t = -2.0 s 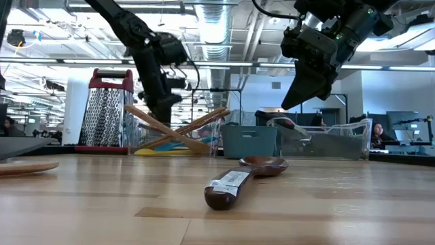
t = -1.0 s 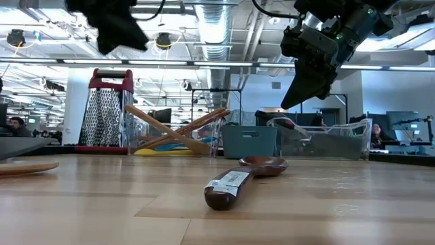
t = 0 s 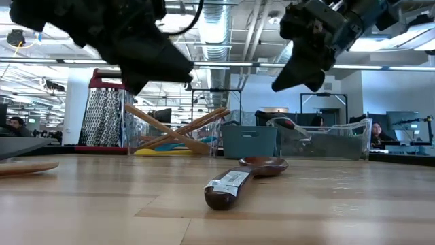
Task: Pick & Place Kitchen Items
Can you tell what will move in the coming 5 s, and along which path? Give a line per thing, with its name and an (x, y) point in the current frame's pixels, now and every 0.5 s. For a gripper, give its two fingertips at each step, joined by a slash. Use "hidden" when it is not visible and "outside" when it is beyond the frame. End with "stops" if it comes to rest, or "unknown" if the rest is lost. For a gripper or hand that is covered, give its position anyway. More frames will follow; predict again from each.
dark brown wooden spoon: (243, 179) (243, 179) (243, 179) (243, 179) (243, 179) (243, 179) (243, 179) (243, 179) (244, 177) (245, 166) (246, 155)
robot's left gripper: (189, 76)/(189, 68) (190, 62)/(190, 62) stops
robot's right gripper: (274, 89)/(274, 89) (271, 78)/(271, 78) (270, 77)/(270, 77) (271, 77)/(271, 77) (269, 77)/(269, 77) (261, 78)/(261, 78) (275, 50)/(275, 50) (297, 93)/(297, 93) (257, 136)/(257, 136) (259, 162)/(259, 162) (266, 165)/(266, 165)

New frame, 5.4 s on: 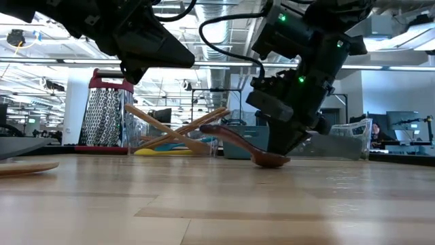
dark brown wooden spoon: (247, 146) (262, 150) (266, 151) (261, 150) (257, 150) (254, 150) (252, 150) (251, 150) (250, 150) stops
robot's left gripper: (191, 60)/(191, 59) (191, 60)/(191, 59) (198, 65)/(198, 65) (207, 58)/(207, 58) (208, 17)/(208, 17) (235, 26)/(235, 26) (219, 114)/(219, 114) (220, 117)/(222, 117) (208, 132)/(217, 129) (216, 136)/(232, 130) (220, 165)/(236, 163)
robot's right gripper: (273, 167)/(273, 167) (303, 165)/(303, 165) (297, 165)/(297, 165) (295, 165)/(295, 165) (287, 165)/(287, 165) (287, 165)/(287, 165) (286, 164)/(286, 164) (284, 164)/(284, 164) (281, 163)/(281, 163) stops

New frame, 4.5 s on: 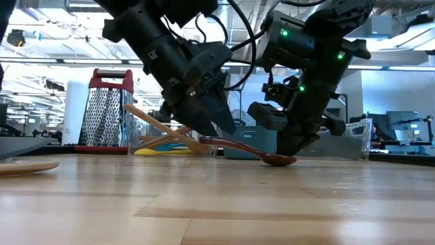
dark brown wooden spoon: (249, 150) (247, 150) (247, 150) (246, 150) (245, 150) (244, 151) (244, 151) (244, 151) (244, 150) (245, 134) (231, 85)
robot's left gripper: (216, 136)/(232, 130) (220, 165)/(236, 163) (225, 162)/(238, 159) (229, 159)/(238, 157) (231, 159)/(235, 158) (232, 159)/(234, 158) (233, 159)/(234, 158) (229, 161)/(231, 160) (230, 160)/(232, 160) (231, 158)/(234, 158) (236, 59)/(237, 58)
robot's right gripper: (280, 163)/(280, 163) (278, 163)/(278, 163) (278, 163)/(278, 163) (278, 163)/(278, 163) (279, 163)/(279, 163) (278, 162)/(278, 162) (266, 138)/(266, 138) (272, 51)/(272, 51) (334, 55)/(334, 55) (344, 92)/(344, 92) (354, 127)/(354, 127)

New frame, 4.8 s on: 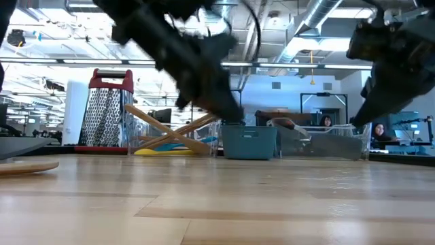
dark brown wooden spoon: (246, 110) (209, 48) (178, 24) (173, 84) (174, 115) (173, 133) stops
robot's left gripper: (239, 120)/(241, 118) (201, 3)/(202, 1) (179, 32)/(181, 32) (171, 87)/(172, 87) (170, 125)/(171, 125) (170, 127)/(172, 128) (172, 118)/(175, 119) (177, 70)/(180, 68) (166, 49)/(165, 44) (158, 29)/(156, 23) outside
robot's right gripper: (353, 123)/(353, 123) (353, 127)/(353, 127) (350, 124)/(350, 124) (335, 122)/(335, 122) (327, 116)/(327, 116) (328, 116)/(328, 116) (328, 116)/(328, 116) (328, 116)/(328, 116) (328, 116)/(328, 116) (328, 116)/(328, 116) (316, 102)/(316, 102)

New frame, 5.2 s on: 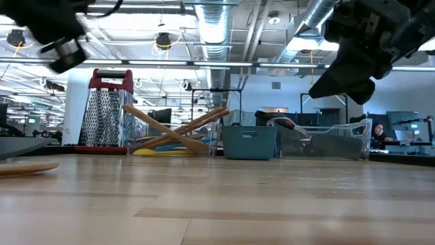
light wooden spatula: (26, 168) (26, 168) (26, 168) (26, 168) (26, 168) (26, 168) (26, 169) (29, 169) (29, 169) (39, 170) (91, 170)
robot's left gripper: (86, 30)/(86, 30) outside outside outside (44, 164)/(44, 164) (49, 163)/(49, 163) (54, 144)/(54, 144) outside outside outside outside
robot's right gripper: (311, 94)/(311, 94) (312, 95)/(312, 95) (312, 96)/(312, 96) (312, 96)/(312, 96) (312, 95)/(312, 95) (281, 57)/(281, 57) (237, 77)/(237, 77) (250, 102)/(250, 102) (255, 105)/(255, 105) stops

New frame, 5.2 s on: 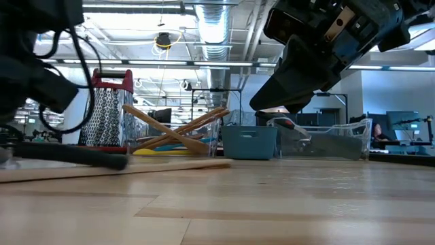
light wooden spatula: (112, 170) (156, 159) (154, 159) (154, 159) (154, 159) (154, 159) (154, 159) (154, 159) (154, 159) (155, 159) (160, 158)
black-handled serving spoon: (54, 154) (76, 153) (69, 153) (69, 153) (69, 153) (69, 153) (66, 153) (63, 152) (85, 149) (133, 148) (171, 148)
robot's left gripper: outside (60, 173)/(60, 173) (95, 157)/(95, 157) outside outside outside outside (29, 170)/(29, 170) (77, 175)/(77, 175) (134, 171)/(134, 171) (167, 169)/(167, 169)

